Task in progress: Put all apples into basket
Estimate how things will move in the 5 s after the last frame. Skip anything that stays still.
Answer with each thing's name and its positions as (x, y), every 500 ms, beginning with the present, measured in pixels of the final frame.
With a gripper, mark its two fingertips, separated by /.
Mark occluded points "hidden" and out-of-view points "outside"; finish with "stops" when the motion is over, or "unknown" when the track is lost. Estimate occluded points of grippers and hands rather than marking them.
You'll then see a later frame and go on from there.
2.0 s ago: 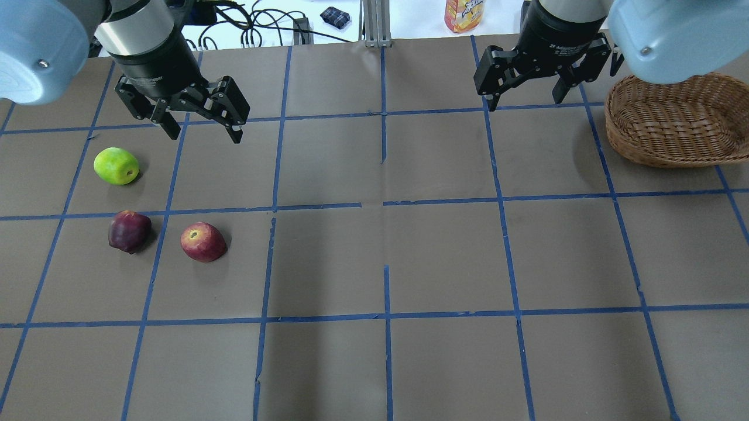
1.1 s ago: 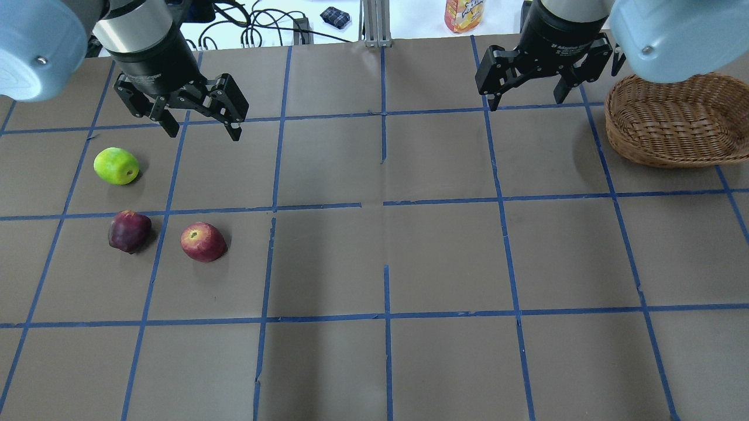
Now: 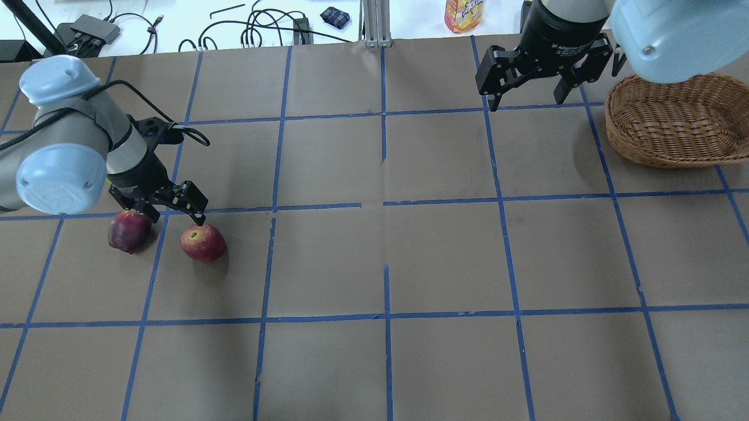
red apple: (202, 242) (202, 242) (209, 237) (239, 222) (318, 219) (385, 216) (386, 214) (387, 211) (387, 209) (387, 209) (406, 196)
robot's left gripper: (158, 218)/(201, 220) (179, 242)/(218, 243) (185, 245)/(220, 247) (225, 222)/(256, 224) (334, 212)/(367, 209) (356, 218)/(398, 213) (264, 187)/(304, 184) (129, 188)/(165, 195) (83, 218)/(116, 228) (103, 228)/(133, 234) (117, 223)/(145, 227)
robot's right gripper: (494, 106)/(554, 100) (493, 106)/(553, 99) (494, 107)/(554, 100) (495, 106)/(556, 100) (494, 109)/(555, 103) (495, 112)/(557, 105) (488, 119)/(548, 114) (410, 151)/(459, 153) (368, 188)/(411, 189) (367, 210)/(408, 210) (372, 204)/(405, 204)

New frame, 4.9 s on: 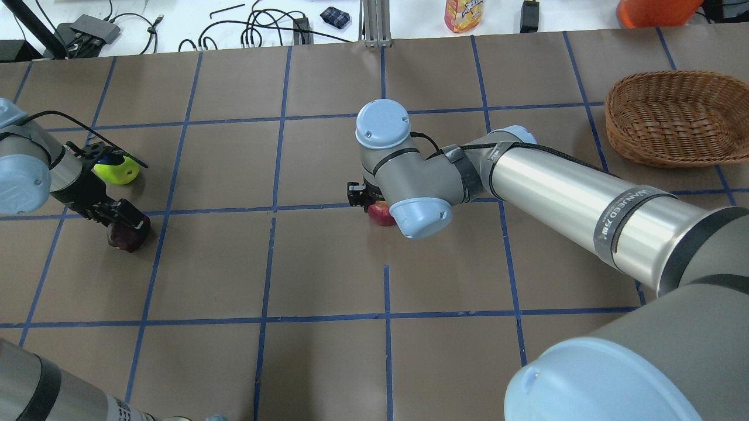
red apple: (385, 208) (460, 165) (607, 126) (650, 114) (661, 105) (659, 99) hidden (655, 106) stops
dark purple-red apple: (130, 232) (149, 211) (258, 206) (359, 212) (379, 213) (384, 214) (384, 214) (384, 214) (379, 217) (378, 217) (442, 189)
green apple: (116, 166) (116, 166) (116, 166) (116, 166) hidden hidden (116, 166) (116, 166) (116, 166) (117, 166) (155, 166)
robot's left gripper: (116, 227)/(145, 232) (133, 208)/(161, 212) (241, 204)/(275, 201) (347, 212)/(382, 202) (363, 211)/(403, 197) (290, 184)/(331, 175) (177, 173)/(216, 172) (99, 164)/(135, 172) (85, 152)/(116, 165) (102, 165)/(128, 176) (116, 161)/(138, 171)
robot's right gripper: (367, 208)/(404, 208) (430, 167)/(465, 168) (582, 125)/(620, 125) (631, 113)/(670, 112) (638, 100)/(685, 99) (593, 107)/(638, 104) (448, 136)/(493, 139) (367, 184)/(411, 186) (356, 216)/(396, 204) (357, 221)/(394, 208) (374, 196)/(407, 188)

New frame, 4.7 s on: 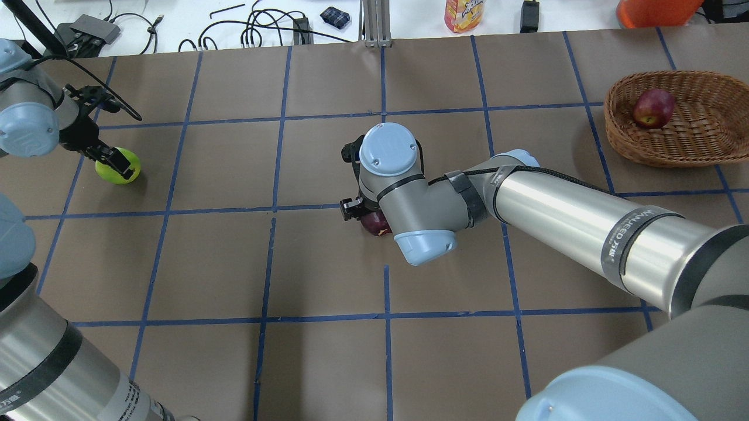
dark purple-red apple: (378, 216) (490, 169) (601, 121) (656, 107) (688, 105) (707, 104) hidden hidden (720, 102) stops
green apple: (118, 166) (182, 166) (245, 165) (303, 173) (359, 184) (391, 191) (391, 191) (391, 191) (391, 191) (394, 184) (399, 174)
robot's left gripper: (105, 164)/(129, 175) (133, 161)/(156, 170) (215, 165)/(243, 168) (331, 177)/(363, 172) (376, 195)/(412, 183) (344, 175)/(385, 162) (242, 140)/(288, 138) (192, 115)/(243, 118) stops
robot's right gripper: (359, 215)/(391, 205) (420, 160)/(454, 157) (570, 109)/(607, 110) (673, 90)/(710, 82) (683, 96)/(725, 88) (635, 96)/(676, 91) (513, 119)/(557, 118) (409, 164)/(453, 165) (367, 180)/(409, 181) (368, 203)/(406, 199) (382, 185)/(415, 183)

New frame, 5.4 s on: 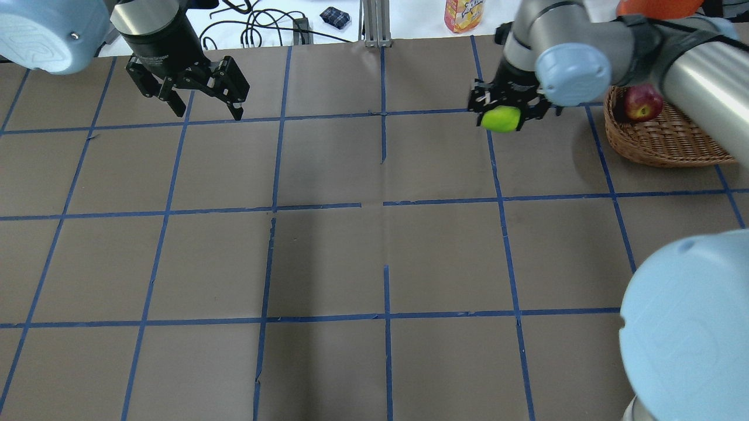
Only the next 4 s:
green apple: (501, 117) (643, 99) (686, 111) (692, 134) (676, 132) stops
robot's left gripper: (186, 113)/(238, 116) (186, 113)/(238, 116) (186, 114)/(239, 116) (186, 114)/(239, 116) (186, 114)/(239, 116) (185, 114)/(238, 117) (187, 117)/(239, 120) (185, 118)/(238, 121) (170, 116)/(226, 120)
robot's right gripper: (478, 124)/(513, 129) (621, 103)/(657, 102) (687, 113)/(724, 106) (694, 112)/(740, 104) (678, 61)/(729, 55) (574, 59)/(637, 68) (502, 107)/(565, 111) (491, 110)/(551, 110) (508, 116)/(569, 116)

